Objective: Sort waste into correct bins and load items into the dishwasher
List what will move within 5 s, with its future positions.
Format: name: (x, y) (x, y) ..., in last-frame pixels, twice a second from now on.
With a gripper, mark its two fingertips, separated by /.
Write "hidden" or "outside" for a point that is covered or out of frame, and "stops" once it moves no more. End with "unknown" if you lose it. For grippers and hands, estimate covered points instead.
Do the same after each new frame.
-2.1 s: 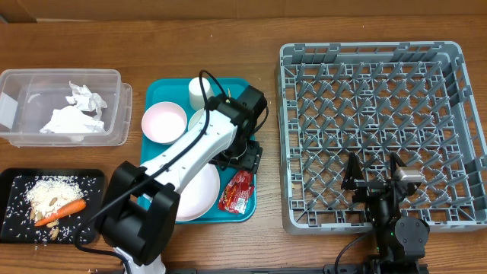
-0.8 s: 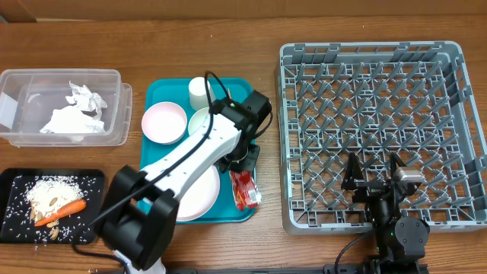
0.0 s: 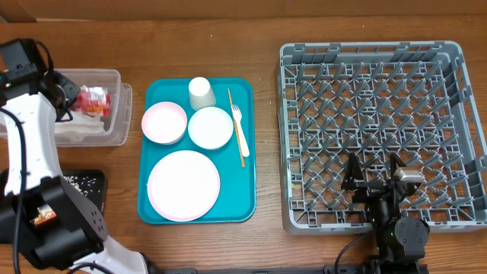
red snack wrapper: (92, 100) (86, 126) hidden hidden hidden hidden hidden hidden (86, 126) stops
robot's left gripper: (59, 106)/(65, 99) (57, 125)/(82, 91) (103, 146)/(132, 120) (95, 150)/(129, 125) (73, 160)/(108, 129) (67, 159)/(103, 128) (67, 159)/(103, 128) (67, 159)/(103, 128) (66, 157)/(102, 126) (26, 185)/(53, 143) outside/(10, 174)
robot's right gripper: (354, 153)/(392, 154) (354, 153)/(392, 154) (354, 153)/(392, 154) (354, 153)/(392, 154) (354, 153)/(392, 154) (333, 173)/(338, 158) (353, 178)/(361, 148) (299, 111)/(321, 101) (244, 129)/(277, 123) (210, 155)/(239, 144) (204, 162)/(235, 153)

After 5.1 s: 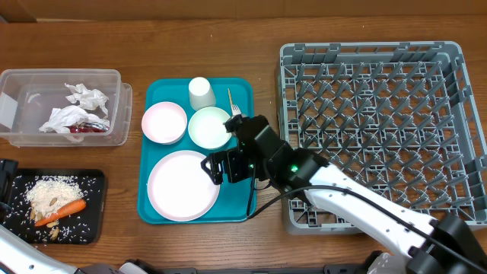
large pink plate: (183, 186) (183, 186) (183, 186) (183, 186) (183, 186) (183, 186) (183, 186) (186, 186) (190, 187) (247, 138) (366, 56)
robot's right gripper: (203, 165)/(235, 156) (206, 177)/(235, 174) (215, 178)/(240, 178) (203, 160)/(231, 157) (210, 171)/(238, 167) (201, 180)/(226, 175) (212, 182)/(224, 180) (220, 182)/(221, 182) (226, 179)/(226, 179) (268, 143)/(269, 143) (418, 75)/(418, 75)

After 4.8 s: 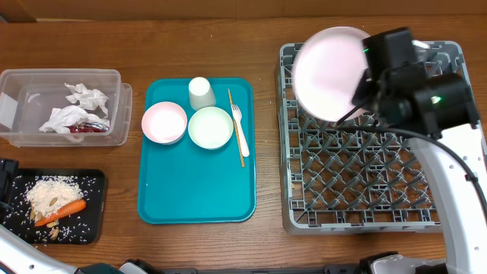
large pink plate: (336, 74) (412, 30) (415, 32) (411, 37) (396, 45) (376, 57) (376, 69) (370, 74) (368, 90) stops
robot's right gripper: (379, 92)/(379, 92) (452, 56)/(452, 56) (456, 57)/(456, 57) (460, 54)/(460, 54) (434, 62)/(434, 62) (419, 71)/(420, 71) (417, 84)/(417, 84) (404, 81)/(404, 81) (389, 86)/(398, 88) (358, 68)/(398, 80) (366, 45)/(410, 65)

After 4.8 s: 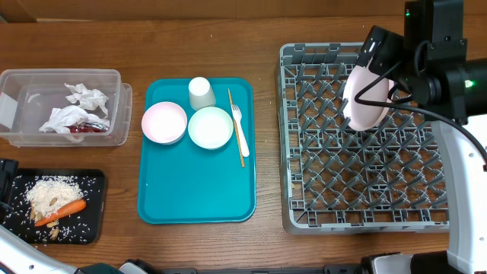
robot's right gripper: (370, 45)/(415, 65) (373, 41)/(417, 62) (315, 63)/(358, 67) (247, 83)/(291, 75) (221, 97)/(263, 85) (210, 103)/(250, 92) (201, 110)/(239, 101) (186, 121)/(223, 110) stops

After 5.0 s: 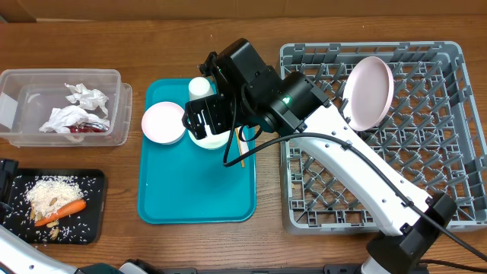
robot's right gripper: (186, 122)/(224, 110) (186, 121)/(223, 110) (186, 122)/(223, 110) (186, 121)/(223, 110) (185, 121)/(223, 110) (180, 126)/(216, 116) (199, 129)/(235, 120) (187, 146)/(218, 131) (190, 152)/(216, 133) (200, 162)/(224, 144) (203, 171)/(224, 155)

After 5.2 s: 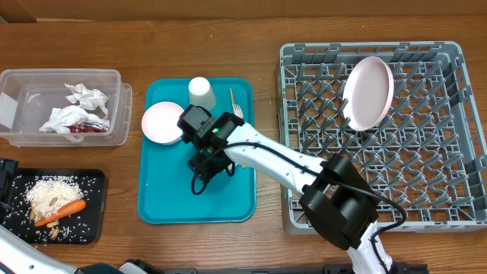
greenish-white bowl: hidden (221, 150) (221, 150) (222, 151) (223, 152) (219, 147) (319, 109) (400, 88) (436, 81) (428, 78) (418, 75)
robot's right gripper: (201, 175)/(220, 160) (199, 173)/(213, 161) (202, 171)/(214, 161) (206, 172)/(216, 164) (210, 167)/(212, 165) (204, 159)/(204, 159) (278, 101)/(278, 101) (436, 97)/(436, 97) (440, 76)/(440, 76) (437, 80)/(437, 80) (423, 61)/(423, 61)

